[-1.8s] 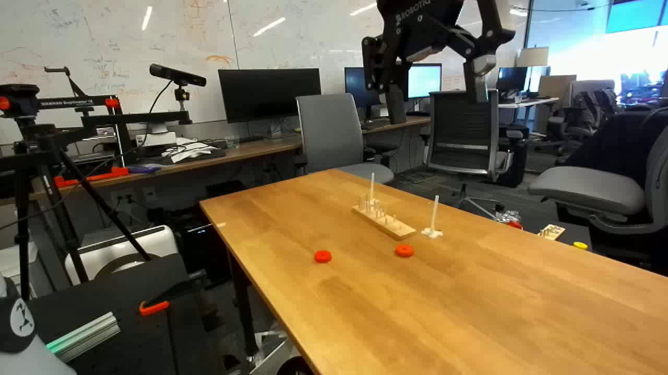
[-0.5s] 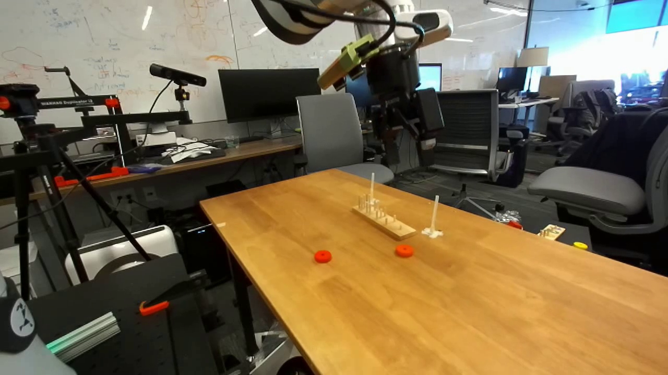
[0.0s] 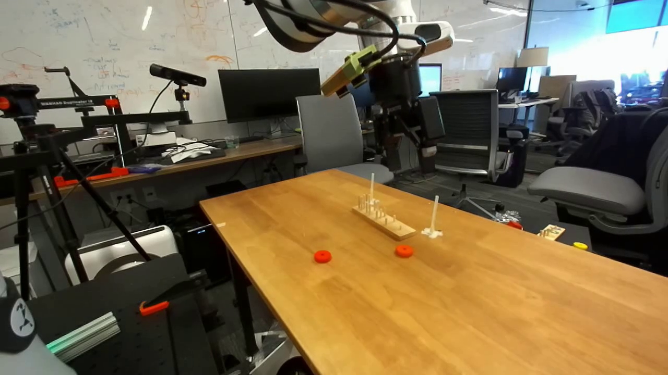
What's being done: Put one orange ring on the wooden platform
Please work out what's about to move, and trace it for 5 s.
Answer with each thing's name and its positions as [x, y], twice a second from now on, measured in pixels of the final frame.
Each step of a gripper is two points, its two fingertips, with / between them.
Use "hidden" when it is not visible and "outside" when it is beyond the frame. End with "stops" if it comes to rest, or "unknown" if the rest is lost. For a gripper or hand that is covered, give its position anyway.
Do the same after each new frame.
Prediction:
gripper: [429, 173]/[398, 171] [427, 192]/[391, 191] [429, 217]/[387, 216] [415, 231]/[379, 225] [415, 232]/[381, 223] [404, 247]/[378, 228] [418, 257]/[392, 236] [414, 253]/[389, 232] [410, 249]/[385, 228] [419, 246]/[397, 224] [422, 266]/[406, 243]

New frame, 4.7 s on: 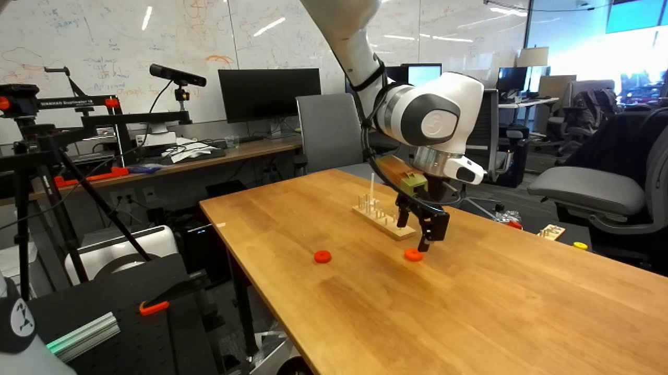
orange ring: [413, 255] [413, 255] [413, 254] [408, 252] [403, 250] [393, 235] [384, 220] [383, 205] [386, 204] [387, 209] [388, 212]
gripper: [421, 251]/[401, 228] [422, 269]/[407, 246] [420, 266]/[409, 247] [415, 260]/[408, 249] [408, 257]/[401, 247] [396, 244]/[389, 235] [387, 226]/[381, 217] [387, 209]/[381, 201] [389, 207]/[384, 200] [390, 215]/[386, 207] [391, 218]/[387, 211]

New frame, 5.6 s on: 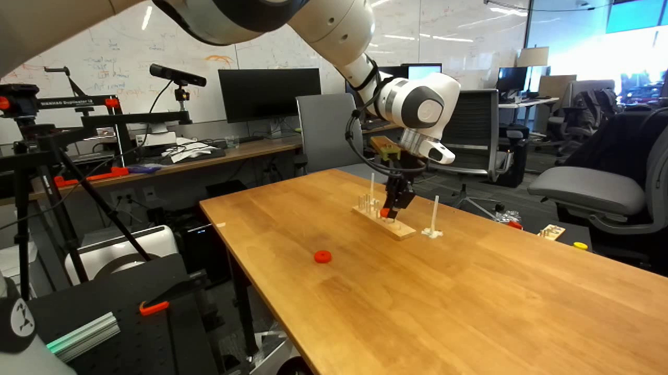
orange ring: [388, 213] [389, 213] [390, 214] [389, 215] [387, 216] [384, 217] [380, 218] [375, 219] [372, 222] stops
gripper: [391, 218]/[387, 211] [393, 220]/[389, 213] [394, 221]/[390, 213] [393, 221]/[389, 213] [390, 222]/[386, 215] [387, 224]/[382, 216] [384, 224]/[379, 216] [378, 225]/[373, 218] [378, 227]/[370, 216] [386, 223]/[373, 206] [395, 204]/[379, 188]

